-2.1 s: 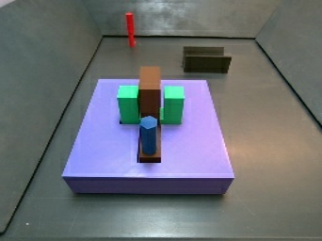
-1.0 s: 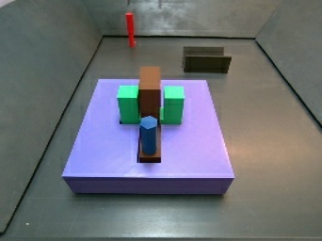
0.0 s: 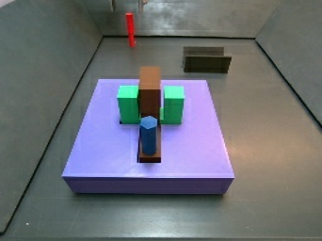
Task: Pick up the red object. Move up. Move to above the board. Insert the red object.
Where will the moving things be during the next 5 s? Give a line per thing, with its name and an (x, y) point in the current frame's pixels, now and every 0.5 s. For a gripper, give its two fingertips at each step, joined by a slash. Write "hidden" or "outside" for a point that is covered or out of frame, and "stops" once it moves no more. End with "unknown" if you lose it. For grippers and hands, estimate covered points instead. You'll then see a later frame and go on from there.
red peg: (131, 30) (129, 29) (127, 29) (125, 29) (125, 28) (125, 28) (125, 25) (124, 9) hidden hidden hidden
gripper: (140, 12)/(114, 10) (139, 18)/(114, 16) (138, 25)/(113, 22) (130, 25)/(119, 23) (129, 24)/(118, 22) (131, 25)/(119, 24) (130, 24)/(119, 23) outside outside outside outside

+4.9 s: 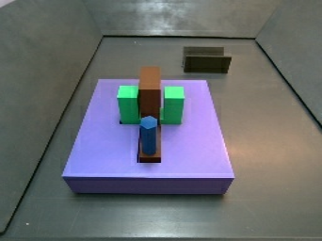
red peg: hidden hidden hidden (154, 0) (152, 11) (148, 33) (153, 49) (153, 53) (152, 56) (151, 61) (150, 67)
gripper: outside outside outside outside outside (156, 26)/(135, 24) (167, 47)/(147, 45) (164, 50)/(144, 48) (162, 53)/(142, 51) (161, 54)/(141, 52) (160, 56)/(140, 53)

